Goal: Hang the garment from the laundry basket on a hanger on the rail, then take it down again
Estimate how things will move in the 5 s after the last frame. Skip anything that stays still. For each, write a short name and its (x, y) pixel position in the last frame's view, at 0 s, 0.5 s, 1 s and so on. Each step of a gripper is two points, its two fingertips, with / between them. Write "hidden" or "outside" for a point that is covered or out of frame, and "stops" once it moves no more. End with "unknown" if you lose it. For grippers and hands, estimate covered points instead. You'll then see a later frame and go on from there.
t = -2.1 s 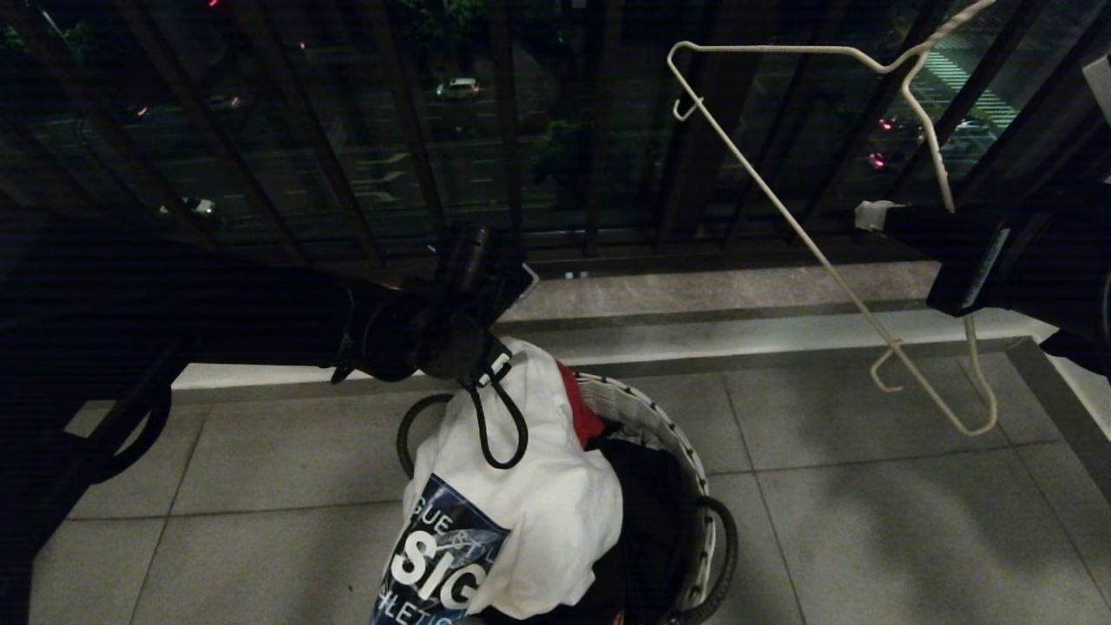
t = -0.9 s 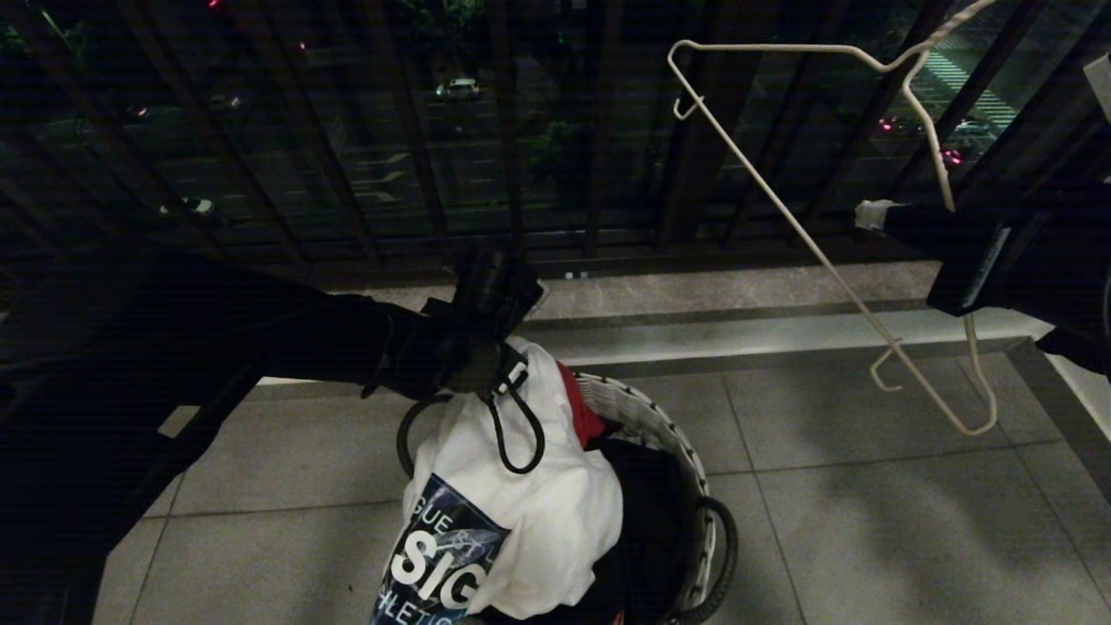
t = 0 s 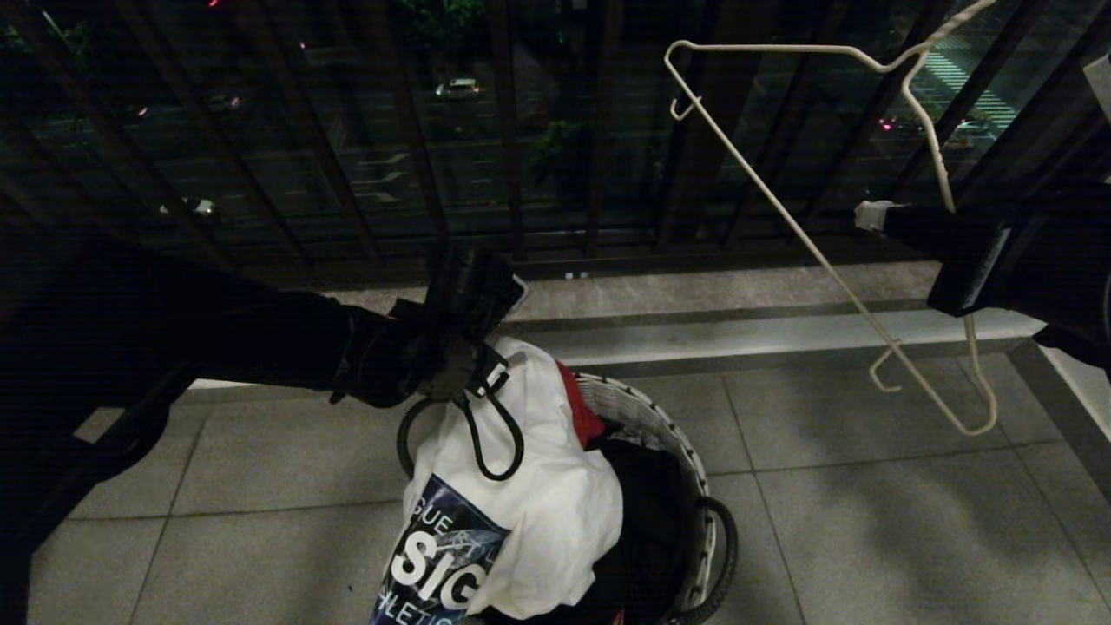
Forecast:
white wire hanger: (851, 187) (847, 191) (846, 192) (845, 193) (847, 190) (847, 190) (837, 199) (826, 208) (816, 217) stops
robot's left gripper: (445, 318)/(505, 367) (461, 306)/(520, 350) (463, 313)/(521, 356) (469, 319)/(515, 353) (486, 343)/(488, 345) (464, 306)/(467, 308) (487, 300)/(491, 302) (509, 313)/(513, 314) (509, 316)/(513, 317) stops
robot's right gripper: (865, 213)/(869, 212) (861, 216)/(865, 216) (861, 217)/(865, 216) (861, 217)/(865, 216) (861, 216)/(865, 215) (862, 214)/(866, 213) (845, 225)/(850, 224) (825, 242)/(829, 241) stops

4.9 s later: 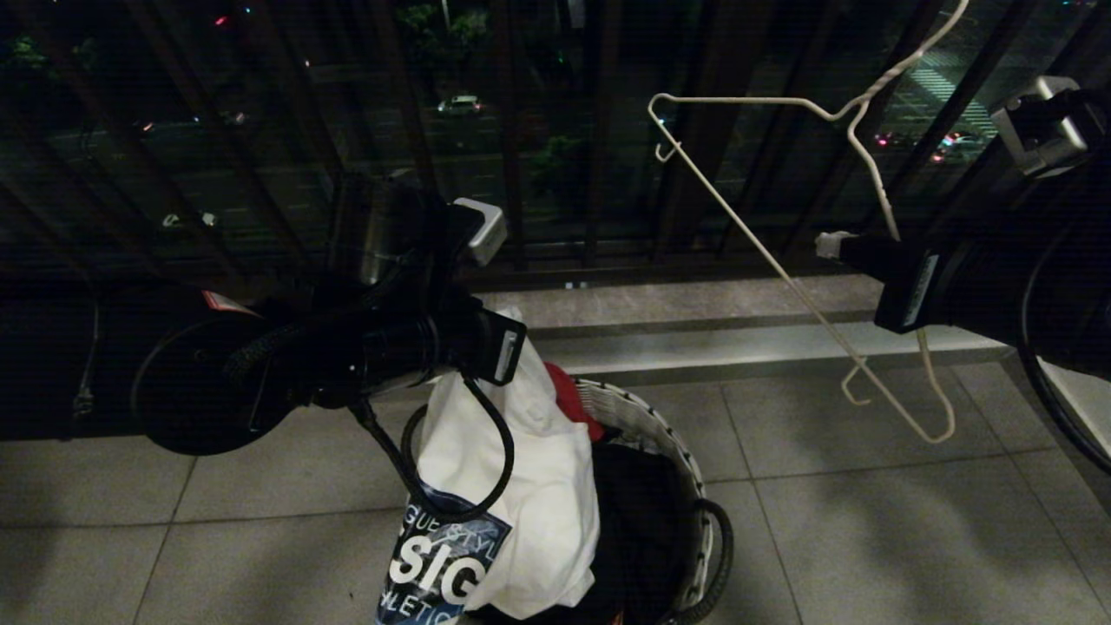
white printed T-shirt: (493, 491) (494, 490) (496, 490) (500, 491) (504, 497) (506, 506) (505, 506) (503, 502) (502, 503) (503, 507) (506, 512)
white wire hanger: (818, 217) (815, 219) (813, 222) (811, 224) (811, 225) (811, 227) (806, 270) (807, 344) (788, 395) (758, 415) (738, 421)
robot's left gripper: (512, 322)/(516, 323) (512, 311)/(515, 313) (503, 304)/(507, 306) (499, 296)/(502, 297) (499, 295)/(502, 296) (499, 305)/(502, 306) (489, 290)/(492, 290) (477, 275)/(481, 276) (475, 279)/(479, 279) (481, 286)/(484, 286) (496, 294)/(500, 295)
robot's right gripper: (826, 242)/(830, 242) (825, 243)/(829, 243) (821, 247)/(825, 247) (817, 251)/(821, 250) (817, 251)/(821, 250) (817, 251)/(821, 250) (811, 285)/(815, 284) (819, 383)/(822, 380) (800, 423)/(802, 419) (771, 450)/(773, 447) (755, 445)/(757, 442)

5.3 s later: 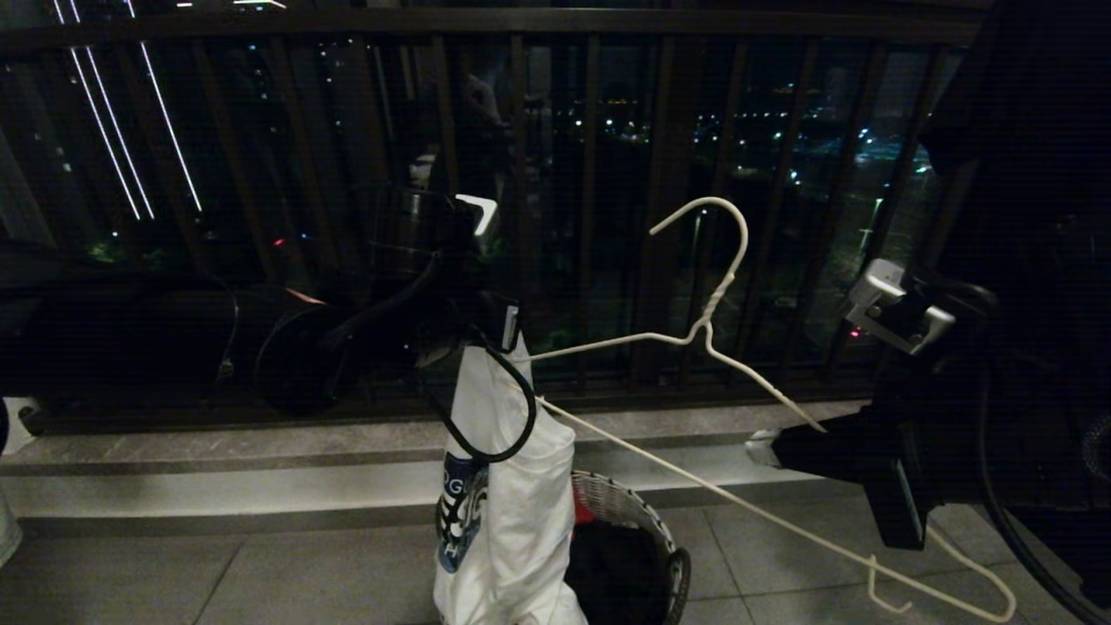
white printed T-shirt: (509, 514) (512, 519) (517, 524) (519, 524) (510, 518) (509, 518) (511, 517) (512, 513) (518, 501) (536, 468) (526, 437)
white wire hanger: (736, 422) (733, 419) (727, 413) (716, 410) (715, 410) (711, 409) (703, 402) (692, 394) (686, 386) (671, 343) (630, 307)
robot's left gripper: (499, 298)/(503, 299) (509, 313)/(513, 314) (525, 322)/(529, 323) (526, 330)/(530, 331) (495, 322)/(499, 322) (503, 327)/(507, 327) (504, 324)/(508, 324) (513, 331)/(518, 331) (529, 321)/(533, 321) (575, 315)/(580, 315) (595, 277)/(599, 276)
robot's right gripper: (754, 445)/(756, 442) (754, 441)/(756, 438) (751, 435)/(753, 432) (742, 420)/(745, 417) (744, 426)/(746, 423) (740, 417)/(743, 414) (743, 417)/(746, 414) (733, 394)/(736, 391) (727, 387)/(730, 384) (703, 348)/(707, 346) (659, 312)/(663, 310)

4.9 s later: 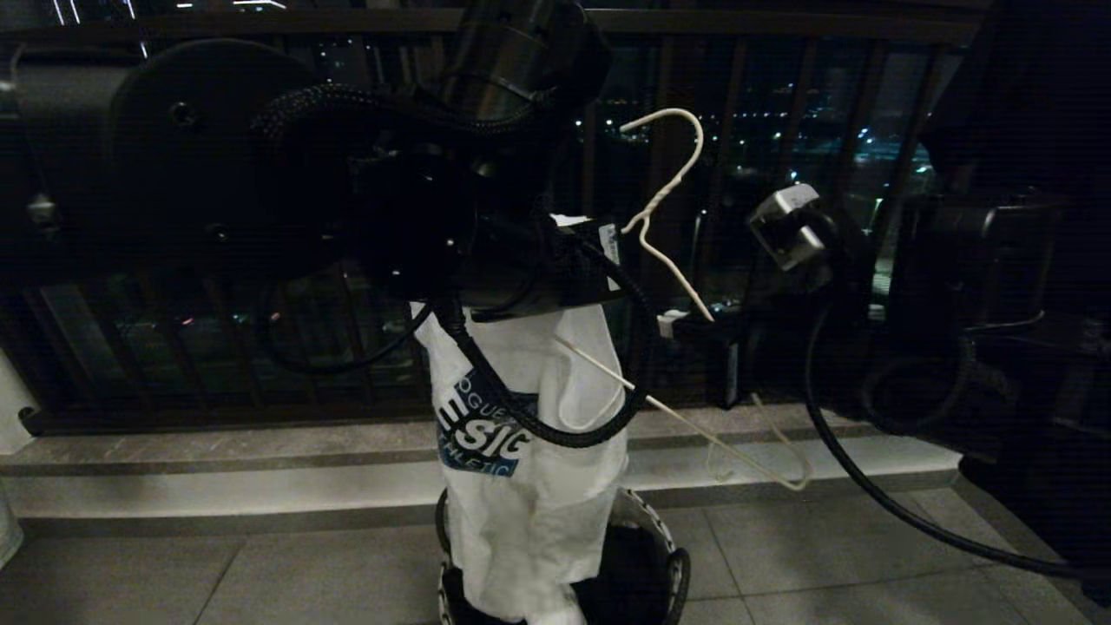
white printed T-shirt: (526, 439) (528, 422) (524, 425) (536, 433) (537, 439) (536, 438) (538, 434) (540, 428) (546, 415) stops
white wire hanger: (634, 309) (605, 295) (599, 295) (591, 299) (588, 299) (592, 294) (597, 289) (606, 283) (614, 275) stops
robot's left gripper: (590, 285)/(595, 284) (552, 201)/(557, 199) (570, 216)/(575, 215) (600, 240)/(605, 239) (614, 252)/(619, 251) (615, 255)/(620, 254) (597, 257)/(637, 249) (567, 252)/(659, 234) (466, 183)/(576, 149) (440, 162)/(490, 146) (446, 194)/(449, 194)
robot's right gripper: (665, 319)/(669, 317) (634, 314)/(638, 313) (619, 317)/(623, 315) (603, 328)/(607, 325) (602, 323)/(606, 321) (606, 318)/(609, 317) (612, 311)/(615, 310) (622, 302)/(626, 300) (632, 292)/(636, 291) stops

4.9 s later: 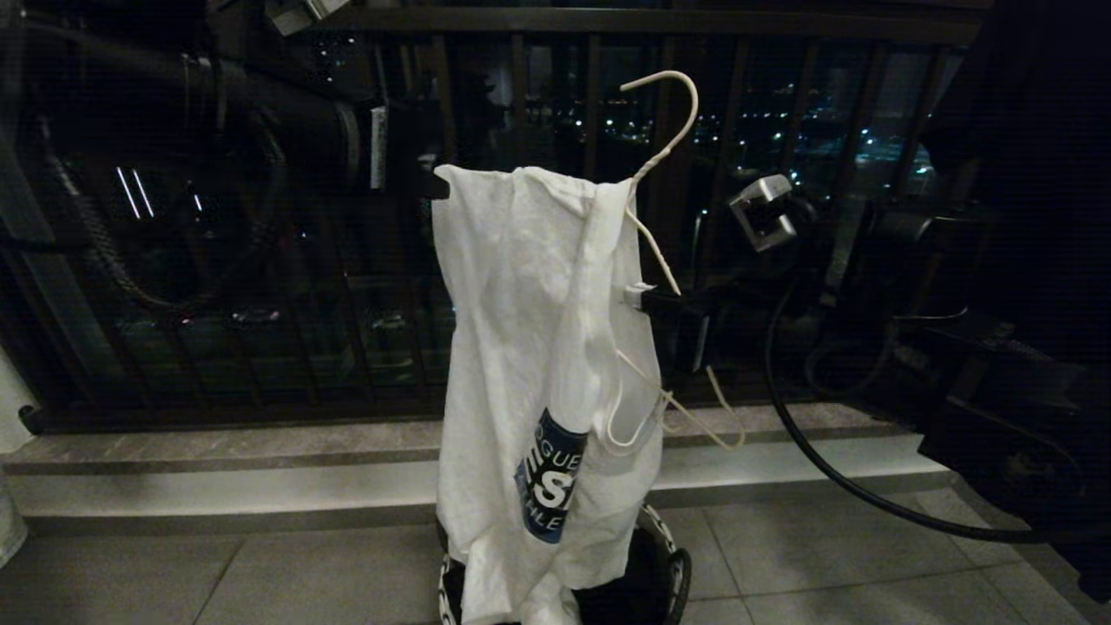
white printed T-shirt: (547, 411) (529, 428) (514, 445) (500, 462) (486, 479) (489, 480) (491, 482) (493, 483) (495, 486) (505, 490) (501, 495)
white wire hanger: (618, 271) (615, 289) (616, 311) (617, 335) (618, 358) stops
robot's left gripper: (451, 189)/(454, 189) (413, 211)/(416, 212) (378, 246)/(381, 247) (387, 293)/(389, 296) (391, 267)/(393, 270) (437, 248)/(463, 271) (476, 254)/(526, 295) (489, 308)/(545, 373) (488, 317)/(544, 390) (502, 318)/(560, 389) (514, 332)/(549, 380)
robot's right gripper: (632, 290)/(635, 288) (637, 323)/(638, 321) (627, 355)/(627, 352) (638, 394)/(636, 390) (662, 410)/(658, 407) (660, 411)/(656, 408) (662, 404)/(659, 401) stops

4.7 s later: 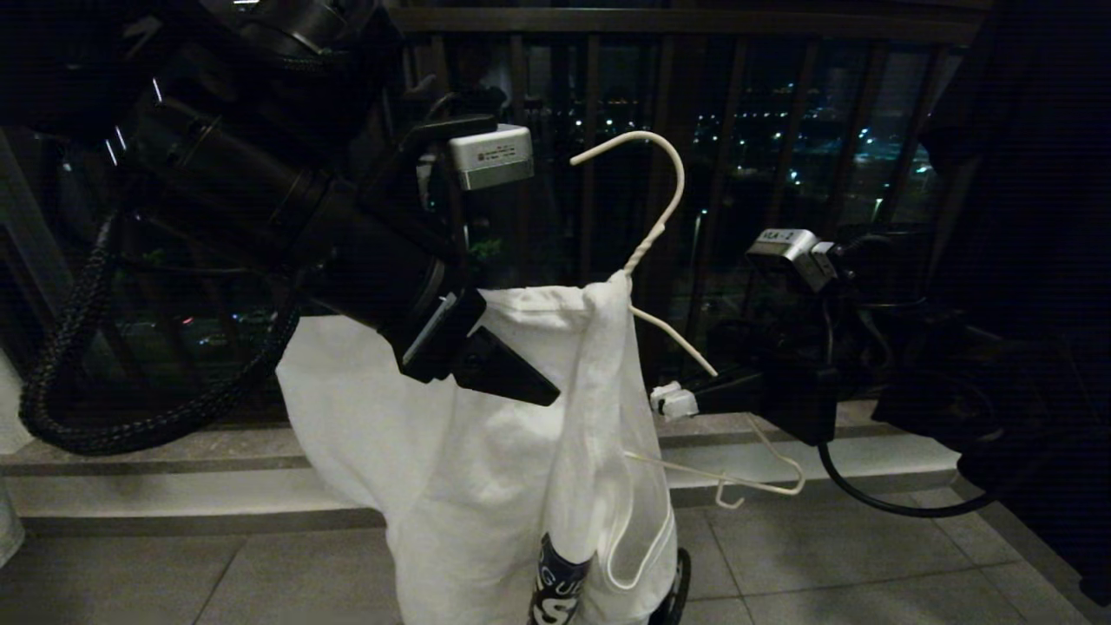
white printed T-shirt: (509, 491) (497, 497) (487, 501) (480, 498) (472, 493) (459, 480) (467, 474) (472, 481) (442, 453) (444, 440) (443, 440)
white wire hanger: (625, 361) (617, 364) (610, 365) (603, 356) (596, 346) (586, 319) (586, 295) (581, 303) (548, 270) (538, 253) (538, 256)
robot's left gripper: (504, 320)/(562, 391) (518, 338)/(544, 373) (529, 353)/(533, 359) (528, 352)/(532, 358) (516, 341)/(521, 347) (500, 331)/(505, 337) (514, 319)/(520, 324) (510, 337)/(515, 341) (482, 305)/(487, 309) (479, 289)/(484, 293) (480, 292)/(485, 295)
robot's right gripper: (659, 402)/(655, 399) (659, 401)/(656, 398) (667, 389)/(663, 386) (680, 396)/(655, 375) (709, 375)/(666, 339) (790, 264)/(776, 268) (904, 257)/(901, 261) (871, 278)/(871, 278) (791, 378)/(792, 378) (720, 433)/(722, 432) (625, 430)/(677, 426)

